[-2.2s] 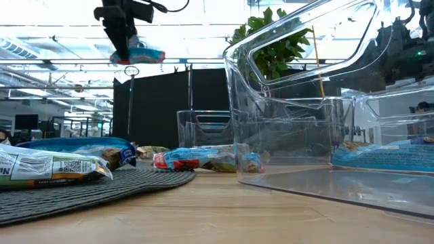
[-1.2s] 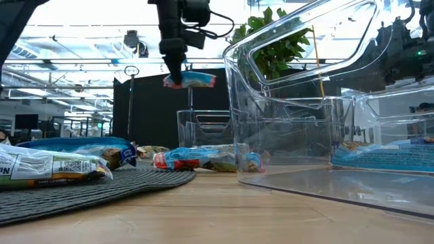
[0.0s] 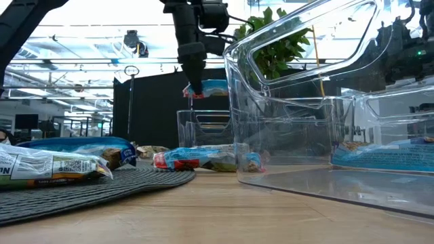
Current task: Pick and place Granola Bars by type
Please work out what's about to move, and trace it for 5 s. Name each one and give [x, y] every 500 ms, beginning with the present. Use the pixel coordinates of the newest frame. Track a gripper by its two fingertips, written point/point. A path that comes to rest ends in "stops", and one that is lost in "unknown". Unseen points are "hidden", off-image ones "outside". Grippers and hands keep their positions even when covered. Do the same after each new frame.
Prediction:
light blue and red granola bar: [209, 89] [208, 106] [209, 120] [211, 131] [207, 141] [202, 149] stops
robot's left gripper: [201, 94]/[201, 94] [195, 113]/[195, 113] [203, 126]/[203, 126] [200, 138]/[200, 138] [198, 140]/[198, 140] [198, 139]/[198, 140] [201, 138]/[201, 140] [200, 136]/[200, 139] [202, 99]/[203, 100] [189, 67]/[191, 64] [184, 38]/[186, 30]

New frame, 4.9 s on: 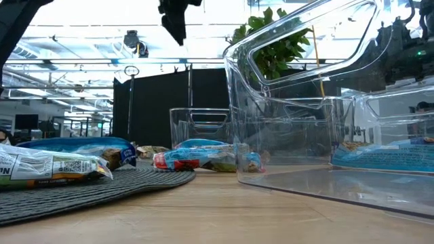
robot's left gripper: [184, 44]/[186, 37] outside outside [156, 11]/outside [158, 52]/[148, 29] [166, 104]/[160, 91] [166, 114]/[160, 104] [183, 131]/[179, 123] [203, 135]/[202, 125] [216, 150]/[217, 142] [224, 152]/[227, 147]

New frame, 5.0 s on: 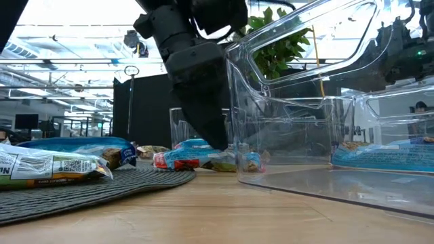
light blue and red granola bar: [208, 160] [208, 160] [208, 160] [208, 160] [207, 158] [207, 156] [192, 106] [151, 38] [160, 57] [187, 83] [202, 103]
robot's left gripper: [224, 152]/[227, 147] [219, 168]/[221, 166] [218, 169]/[220, 165] [219, 168]/[221, 166] [218, 168]/[220, 167] [219, 168]/[219, 168] [202, 110]/[202, 110] [162, 45]/[162, 45] [165, 62]/[165, 62] [195, 92]/[195, 91] [210, 112]/[210, 112]

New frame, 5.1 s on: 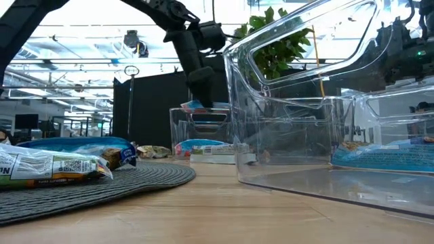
light blue and red granola bar: [205, 107] [209, 128] [210, 139] [210, 148] stops
robot's left gripper: [214, 111]/[214, 111] [216, 132]/[216, 132] [219, 143]/[219, 143] [213, 149]/[214, 149] [205, 136]/[209, 135] [189, 84]/[200, 79] [156, 52]/[171, 46] [142, 52]/[161, 45] [105, 88]/[129, 84] [76, 135]/[101, 132] [64, 148]/[89, 147]

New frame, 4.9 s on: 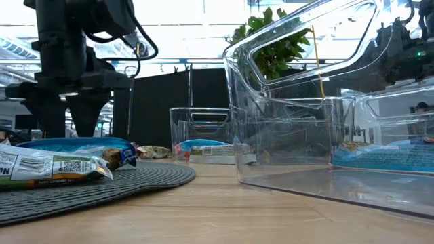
light blue and red granola bar: hidden hidden hidden hidden hidden [124, 96] [140, 84] [157, 72] [181, 80] [198, 102] [206, 114]
robot's left gripper: [59, 148]/[84, 148] [84, 161]/[109, 160] [92, 165]/[117, 164] [101, 165]/[107, 165] [98, 160]/[99, 160] [123, 104]/[123, 104] [139, 52]/[140, 52] [154, 61]/[154, 61] [175, 91]/[175, 91] [195, 108]/[195, 108] [203, 119]/[203, 119]

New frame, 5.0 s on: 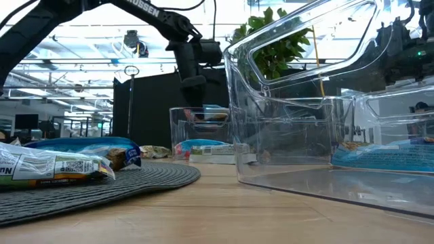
light blue and red granola bar: [206, 114] [204, 129] [205, 138] [205, 147] stops
robot's left gripper: [203, 119]/[203, 119] [199, 134]/[199, 134] [199, 144]/[199, 144] [196, 149]/[197, 149] [201, 130]/[203, 131] [191, 84]/[194, 81] [166, 45]/[161, 33] [143, 6]/outside [177, 14]/outside [202, 59]/[174, 54] [229, 94]/[211, 99]

